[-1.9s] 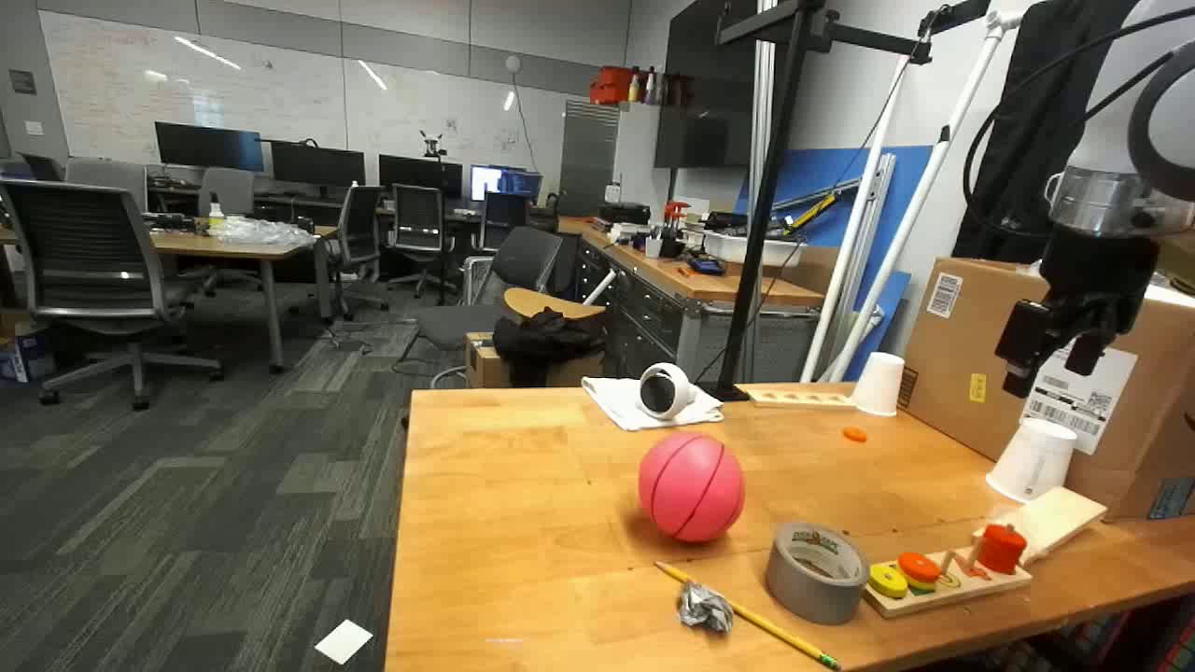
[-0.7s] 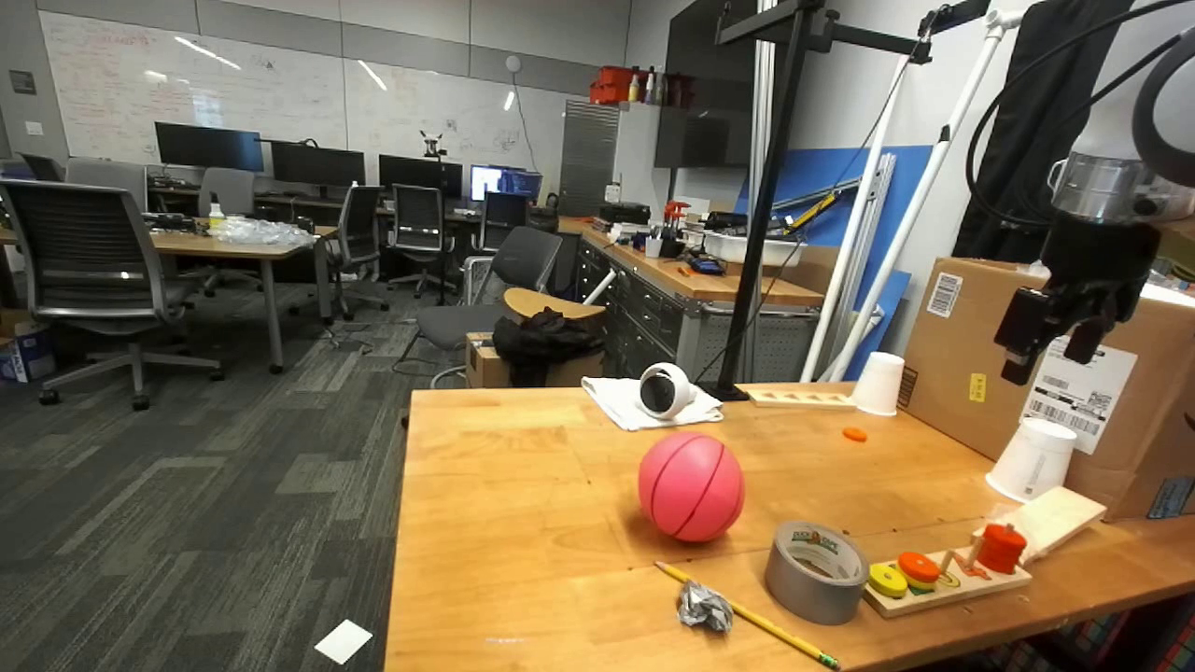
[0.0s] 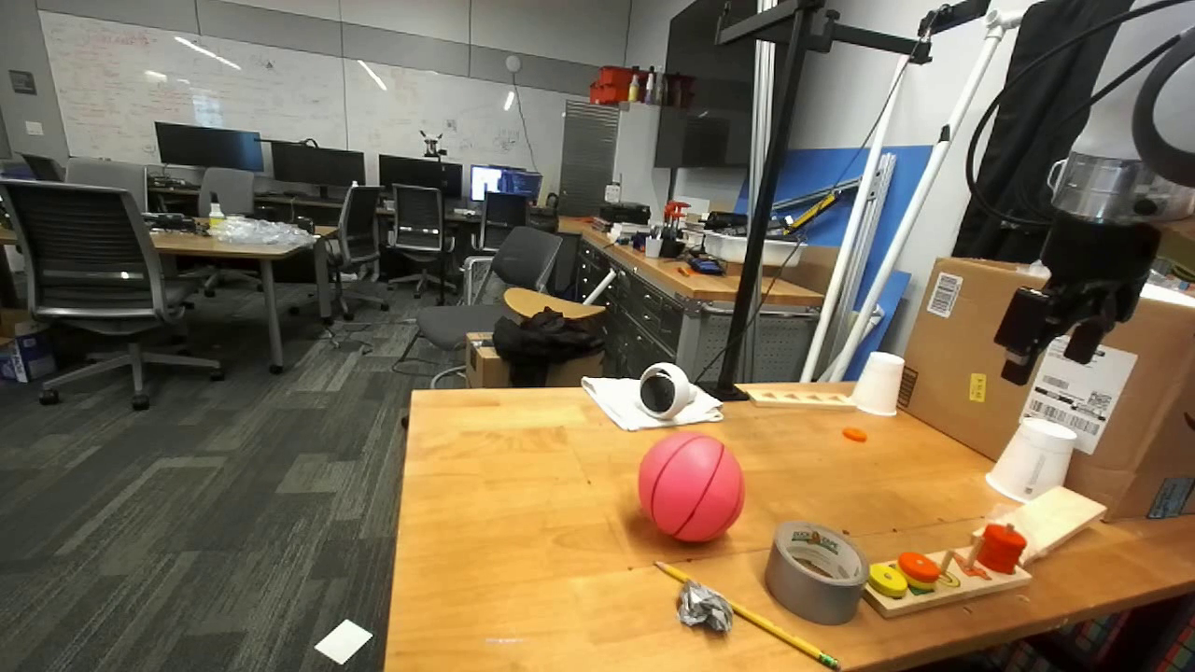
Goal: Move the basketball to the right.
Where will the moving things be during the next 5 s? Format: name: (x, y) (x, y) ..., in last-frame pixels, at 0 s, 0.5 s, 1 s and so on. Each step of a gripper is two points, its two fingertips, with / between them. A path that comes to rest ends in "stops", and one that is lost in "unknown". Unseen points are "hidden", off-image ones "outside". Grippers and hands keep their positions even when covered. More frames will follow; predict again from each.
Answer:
pink basketball: (691, 487) (691, 487) (691, 487) (691, 487) (691, 487) (698, 486) (734, 478) (770, 470) (811, 468) (858, 476) (906, 483)
gripper: (1073, 358)/(1016, 379) (1072, 361)/(1015, 383) (990, 367)/(928, 380) (879, 378)/(804, 387) (736, 403)/(665, 425) (637, 482)/(576, 520) (599, 498)/(544, 531) (729, 373)/(694, 404) (794, 249)/(765, 292) (862, 360)/(832, 406) (930, 428)/(900, 471)

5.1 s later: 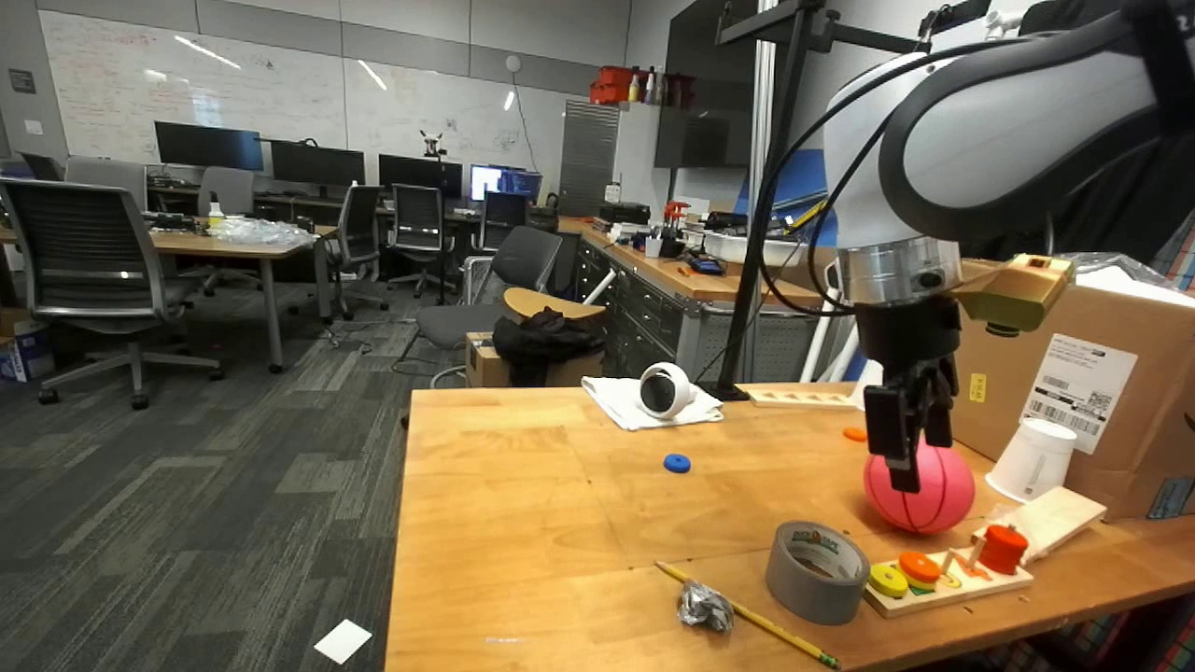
pink basketball: (919, 485) (910, 503) (870, 487) (880, 485) (894, 488) (907, 491) (917, 494) (917, 498) (916, 496) (924, 490) (893, 451)
gripper: (937, 443)/(907, 485) (970, 508)/(940, 543) (955, 547)/(931, 569) (869, 508)/(858, 521) (875, 531)/(868, 548) (883, 411)/(885, 441) (836, 303)/(838, 339) (868, 409)/(856, 441) (925, 514)/(904, 548) (954, 505)/(942, 539) (922, 345)/(907, 378)

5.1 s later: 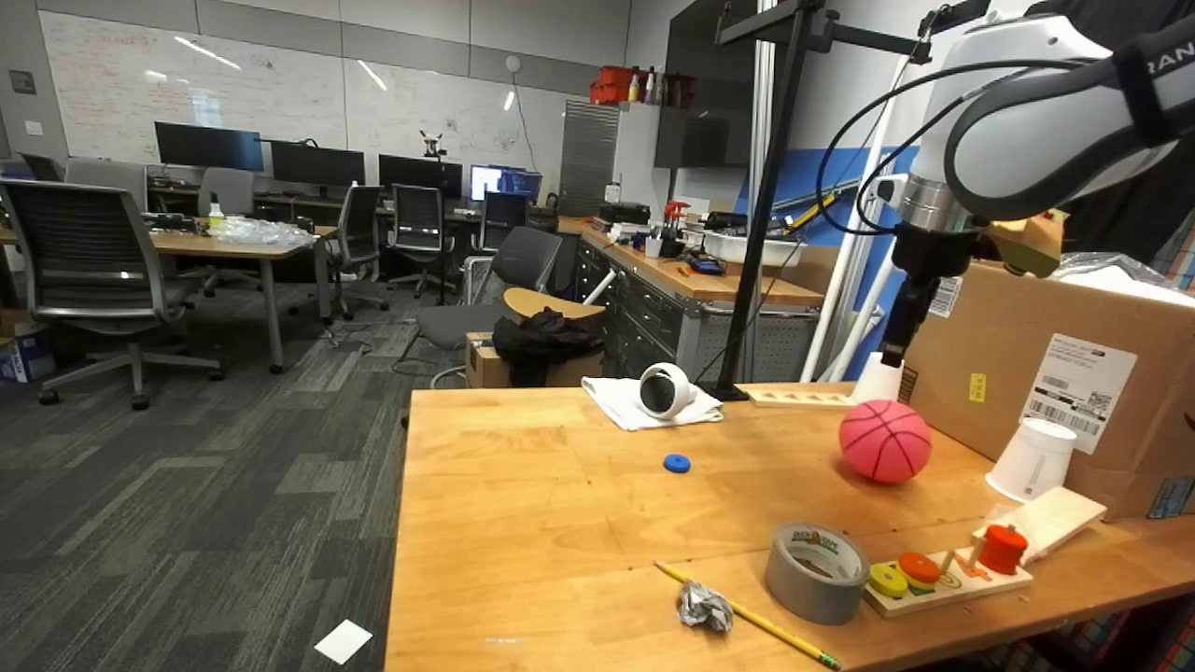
pink basketball: (885, 441) (822, 413) (789, 401) (764, 393) (805, 409) (794, 416) (752, 407) (767, 408) (782, 409) (808, 409) (821, 406)
gripper: (907, 330)/(892, 364) (872, 369)/(857, 402) (785, 374)/(779, 411) (736, 399)/(751, 441) (733, 407)/(762, 446) (732, 400)/(770, 435) (703, 388)/(742, 422) (685, 380)/(718, 411) (696, 370)/(726, 399) (763, 349)/(789, 376) (845, 263)/(877, 290)

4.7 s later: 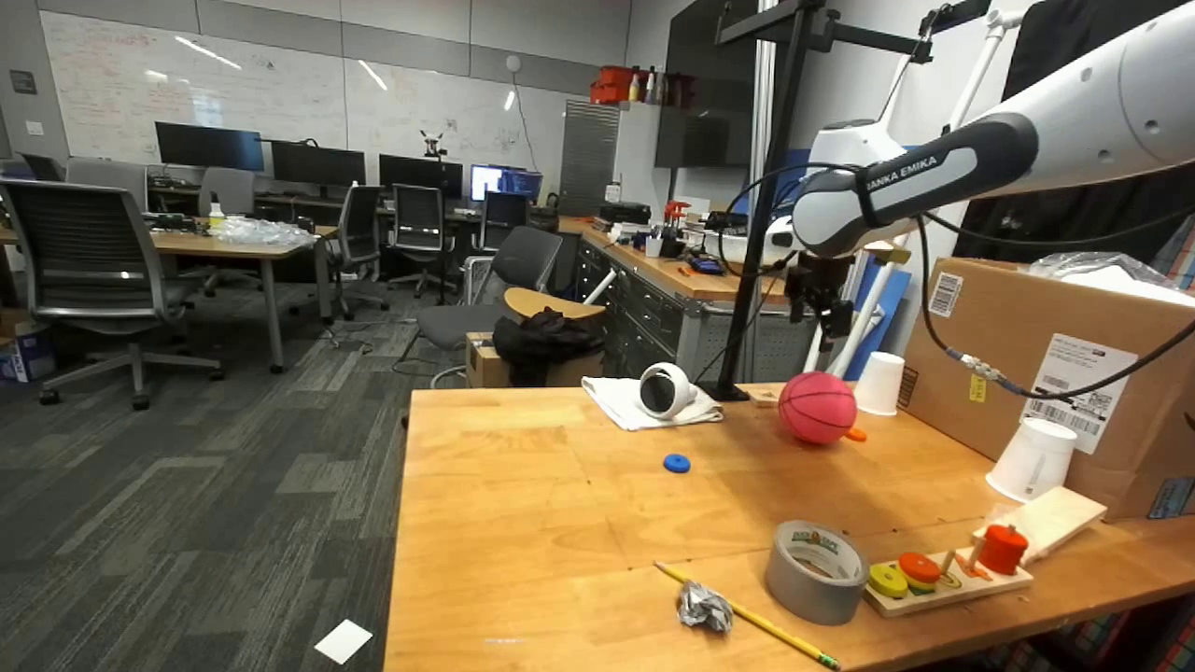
pink basketball: (818, 409) (823, 405) (788, 396) (749, 387) (749, 385) (772, 388) (765, 387) (757, 386) (749, 385) (759, 386) (769, 387)
gripper: (798, 323)/(826, 349) (838, 258)/(868, 287) (792, 311)/(815, 338) (776, 363)/(792, 382) (754, 387)/(775, 404) (727, 387)/(753, 409) (711, 375)/(730, 405) (711, 373)/(727, 405) (712, 345)/(724, 378) (737, 353)/(745, 384) (752, 364)/(758, 395)

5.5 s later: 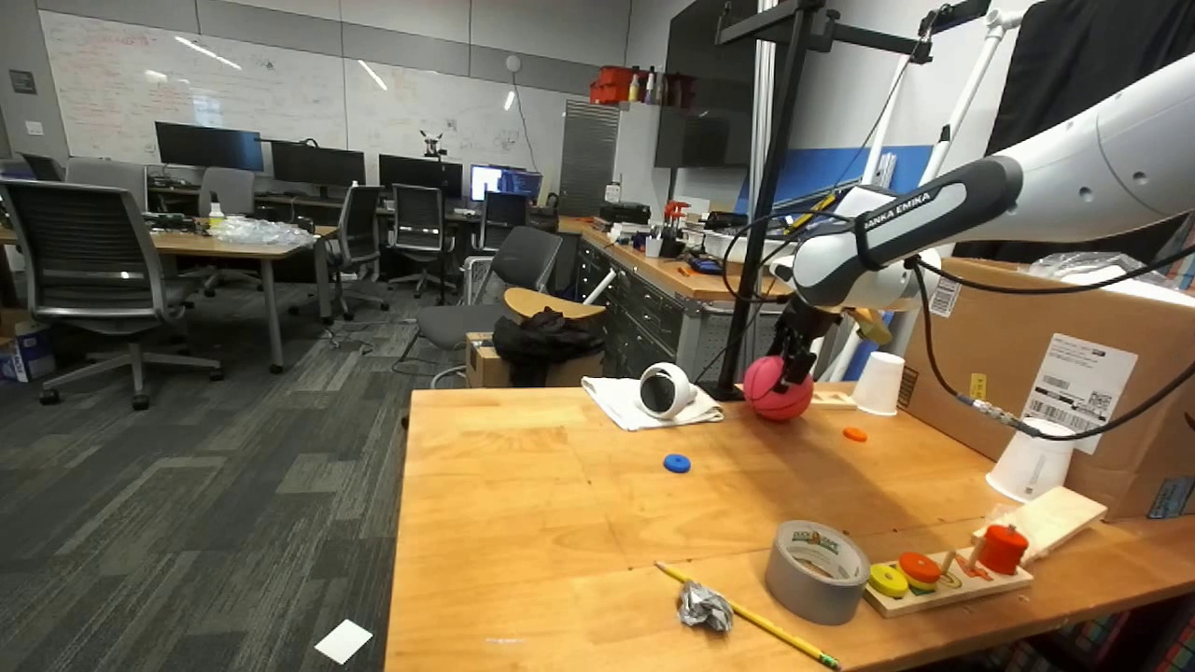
pink basketball: (779, 388) (802, 387) (810, 388) (812, 388) (812, 388) (812, 388) (812, 388) (821, 389) (876, 399) (938, 422) (954, 432)
gripper: (772, 361)/(779, 392) (819, 349)/(834, 382) (830, 347)/(849, 381) (806, 302)/(819, 337) (760, 316)/(767, 349) (749, 344)/(756, 376) (747, 360)/(754, 394) (783, 371)/(792, 405) (909, 328)/(916, 365) (947, 256)/(950, 300) (917, 270)/(922, 318)

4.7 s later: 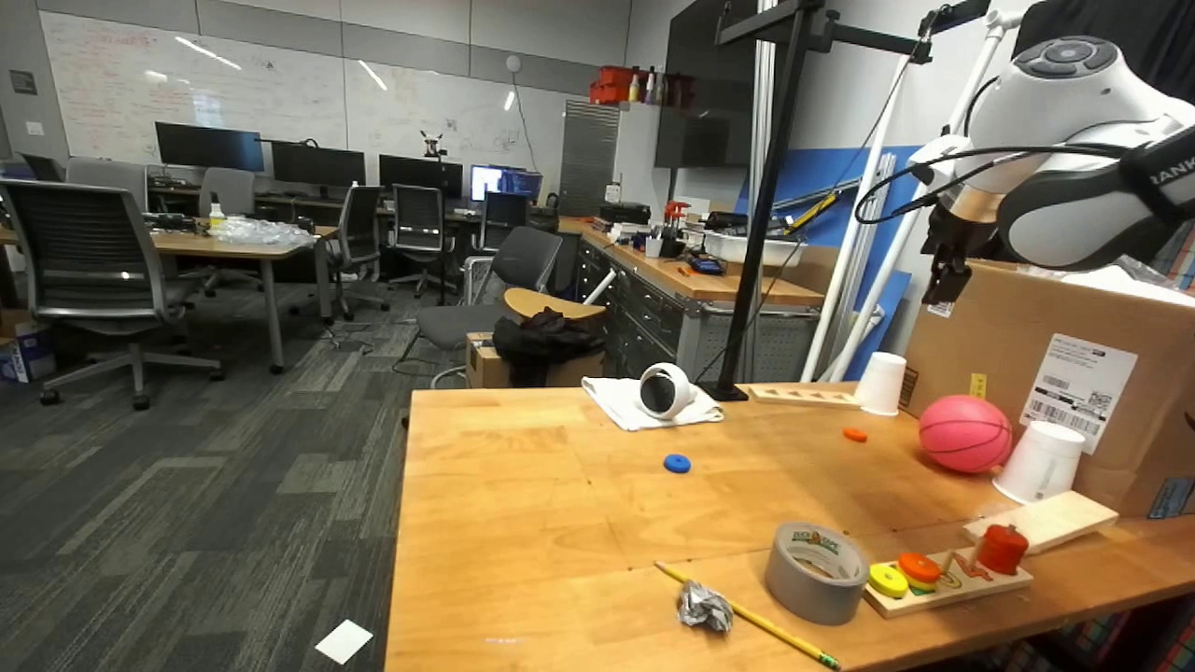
pink basketball: (965, 435) (945, 429) (944, 422) (952, 426) (954, 431) (947, 426) (948, 427) (948, 426) (961, 421) (937, 417) (913, 414)
gripper: (926, 254)/(929, 300) (919, 310)/(928, 356) (918, 386)/(932, 429) (913, 413)/(921, 453) (912, 429)/(929, 467) (911, 436)/(956, 469) (898, 439)/(955, 467) (893, 432)/(950, 456) (938, 413)/(996, 432) (936, 375)/(988, 397) (908, 353)/(950, 379)

